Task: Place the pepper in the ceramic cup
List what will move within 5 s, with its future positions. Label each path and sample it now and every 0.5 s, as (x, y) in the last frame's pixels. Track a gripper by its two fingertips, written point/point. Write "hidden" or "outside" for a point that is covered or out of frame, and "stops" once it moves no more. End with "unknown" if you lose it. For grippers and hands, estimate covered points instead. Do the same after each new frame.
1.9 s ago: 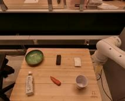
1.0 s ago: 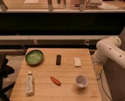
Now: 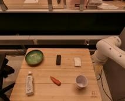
robot's right gripper: (96, 73)/(92, 59) (95, 73)/(91, 59) (89, 74)/(85, 59) (84, 73)/(79, 59) (82, 74)/(76, 60) (78, 75)/(72, 61) (73, 76)/(67, 63) (71, 78)/(64, 65) (69, 80)/(61, 67) (64, 83)/(57, 70) (63, 85)/(55, 73)

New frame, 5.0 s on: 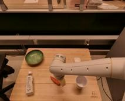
robot's right gripper: (63, 85)/(55, 73) (61, 85)/(53, 73) (61, 85)/(52, 73) (60, 85)/(52, 74) (60, 85)/(51, 74) (60, 85)/(51, 75) (61, 85)/(51, 75) (61, 85)/(51, 76) (61, 85)/(51, 76) stops

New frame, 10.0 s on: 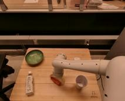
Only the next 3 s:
robot's right gripper: (62, 84)/(51, 77) (62, 83)/(51, 77) (62, 84)/(50, 77) (61, 83)/(50, 77) (61, 83)/(50, 77) stops

